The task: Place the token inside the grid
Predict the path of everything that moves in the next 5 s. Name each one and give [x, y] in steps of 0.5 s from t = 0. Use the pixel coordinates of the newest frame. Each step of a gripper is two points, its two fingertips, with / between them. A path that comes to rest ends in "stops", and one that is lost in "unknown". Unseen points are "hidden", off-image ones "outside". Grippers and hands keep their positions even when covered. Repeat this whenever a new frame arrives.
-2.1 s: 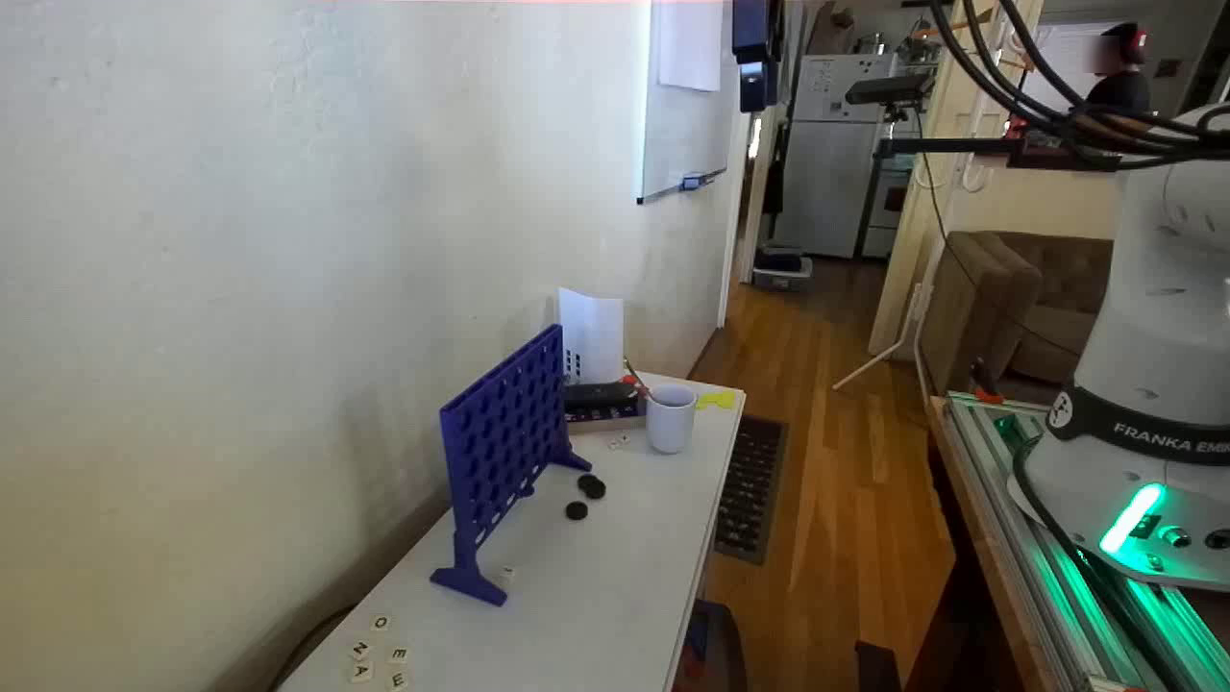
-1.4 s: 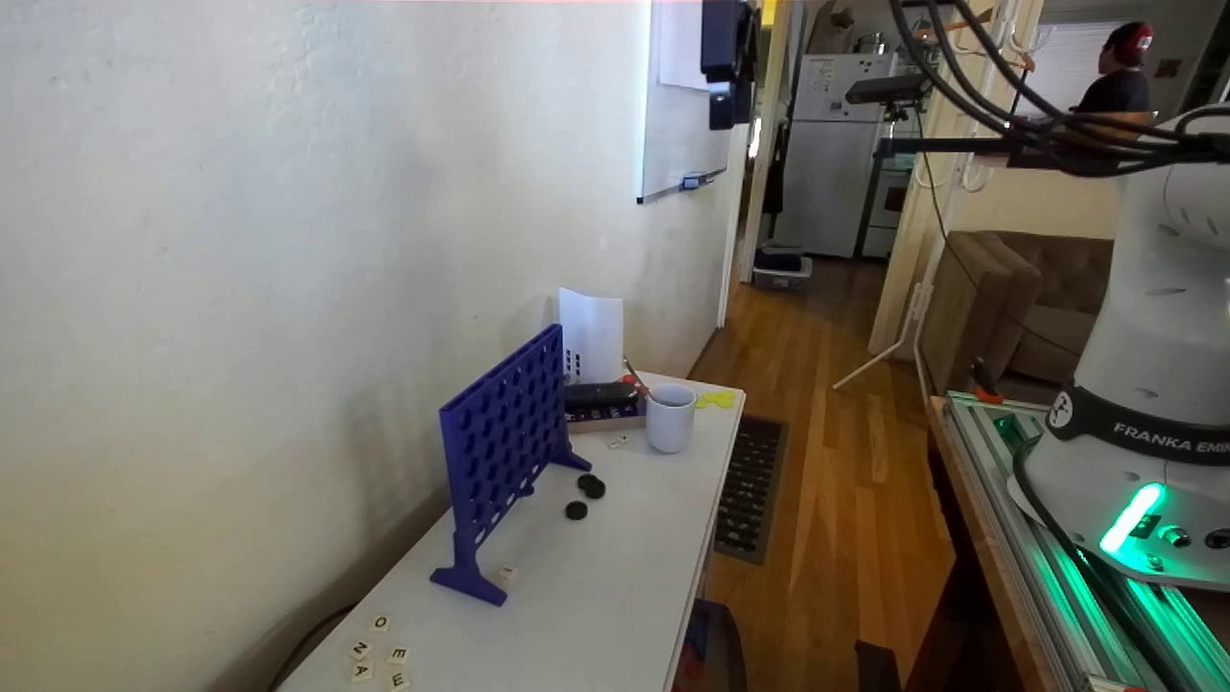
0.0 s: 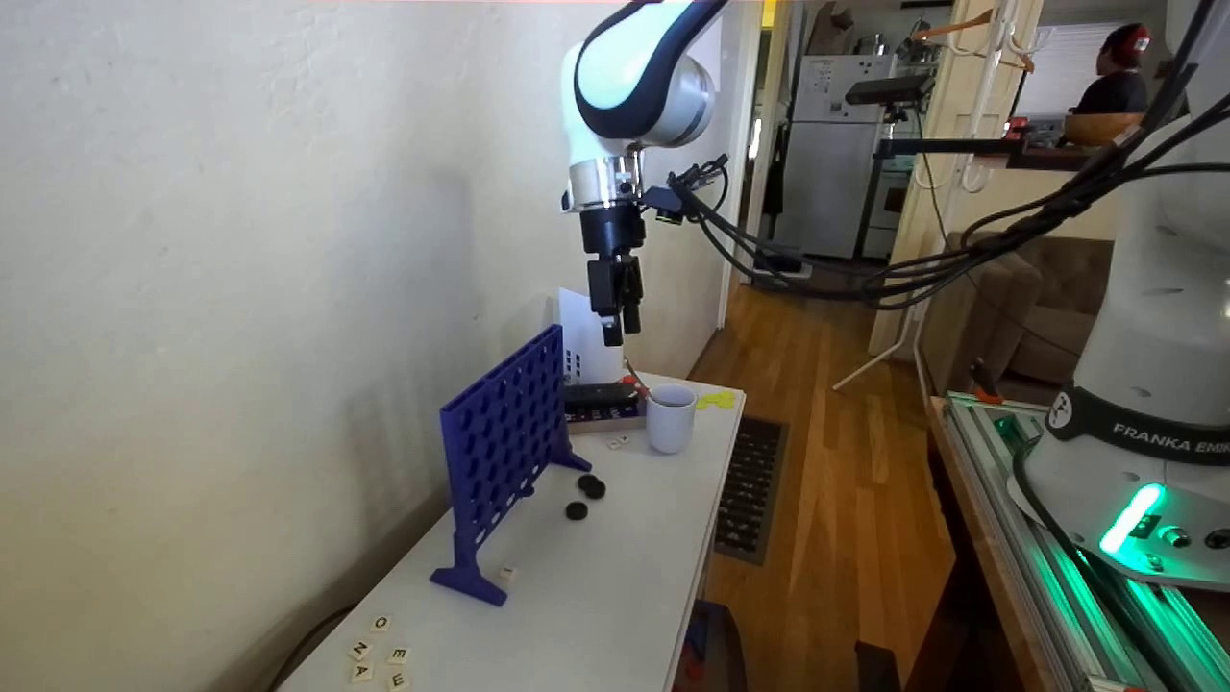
gripper: [634, 332]/[617, 344] [648, 366]/[637, 380] [644, 392]/[623, 407] [642, 398]/[621, 415] [623, 426]/[595, 449] [617, 434]/[588, 457] [608, 428]/[576, 451] [613, 438]/[578, 462] [615, 452]/[578, 477] [611, 457]/[572, 482] [609, 464]/[575, 483]

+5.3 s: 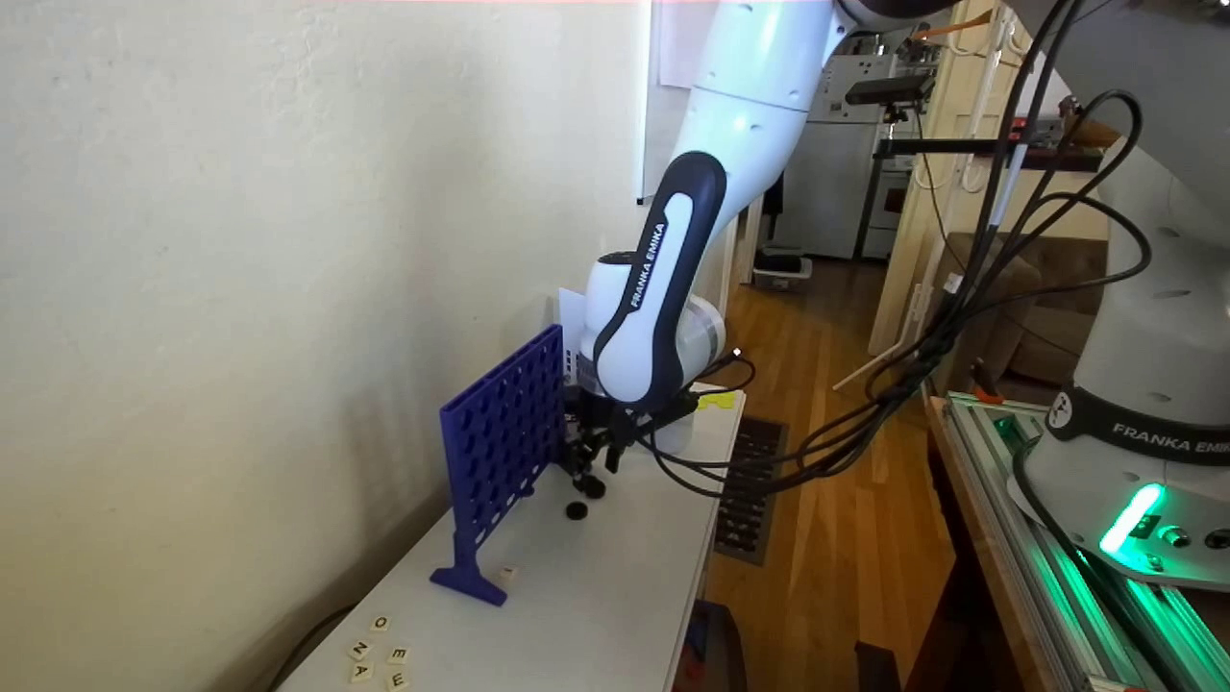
black round token: [594, 488] [593, 488] [590, 489] [581, 491] [589, 476] [612, 454] [577, 430] [534, 401] [557, 337] [582, 283] [609, 294]
gripper: [610, 468]/[579, 485] [608, 474]/[585, 487] [592, 476]/[586, 480] [583, 478]/[578, 481] [585, 469]/[580, 471] [625, 444]/[622, 446] [570, 397]/[565, 398] [536, 388]/[530, 389] [558, 305]/[552, 303] [589, 272]/[583, 270] [616, 282]/[610, 281]

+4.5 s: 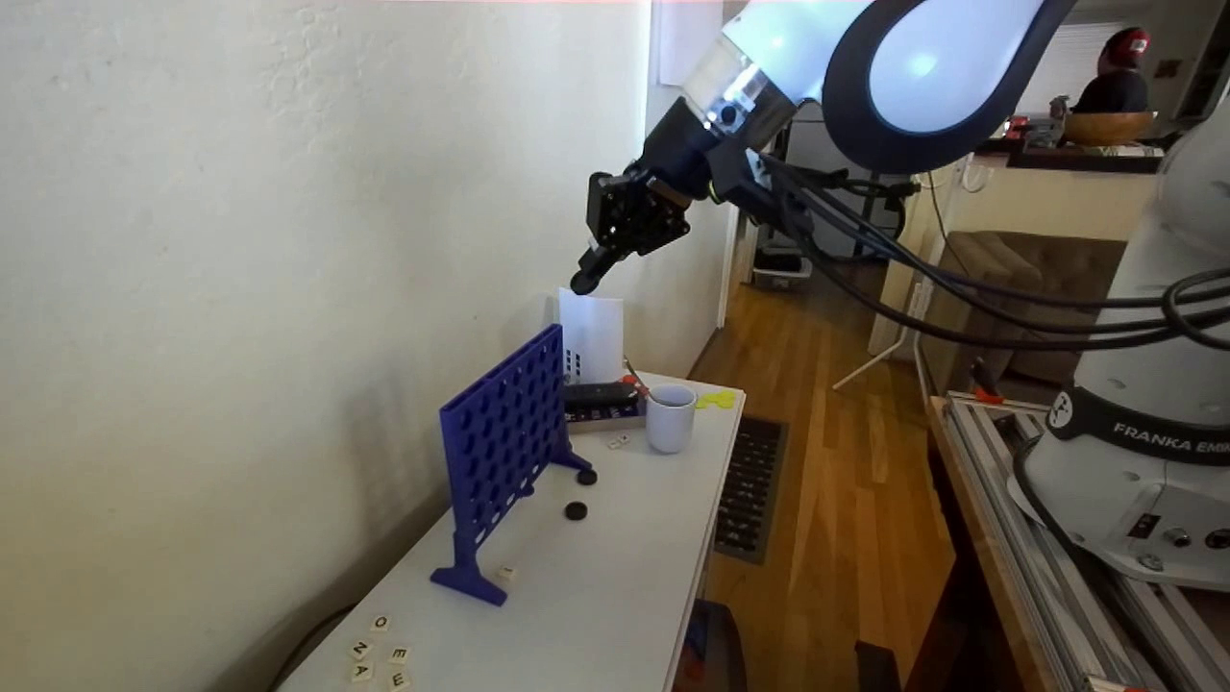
black round token: [582, 283] [608, 292] [596, 254] [578, 238] [560, 223] [550, 264] [548, 289] [552, 301] [553, 311] [550, 324] [544, 322]
gripper: [589, 272]/[584, 270] [618, 283]/[611, 283] [608, 238]/[600, 237] [595, 206]/[586, 205] [576, 202]/[568, 202] [561, 250]/[555, 250] [559, 277]/[553, 277] [566, 289]/[559, 289] [565, 294]/[559, 294] [563, 309]/[557, 309] [552, 315]/[546, 315]

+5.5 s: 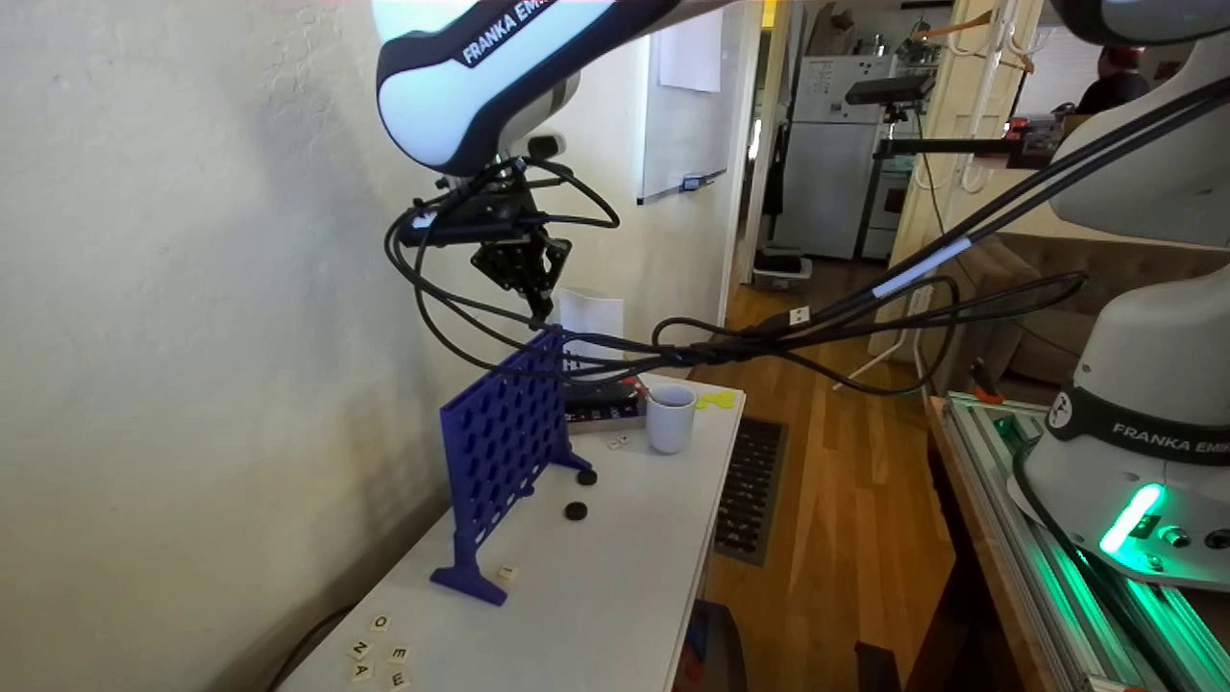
black round token: [538, 319] [546, 320] [546, 327] [539, 332] [538, 334] [540, 336] [540, 341] [540, 346] [540, 350] hidden hidden
gripper: [548, 308]/[542, 308] [556, 308]/[551, 308] [557, 314]/[551, 314] [549, 318]/[544, 318] [550, 318]/[544, 319] [551, 320]/[545, 320] [549, 324]/[544, 324] [551, 329]/[541, 331] [561, 321]/[519, 327] [594, 257]/[529, 276] [667, 241]/[611, 264]

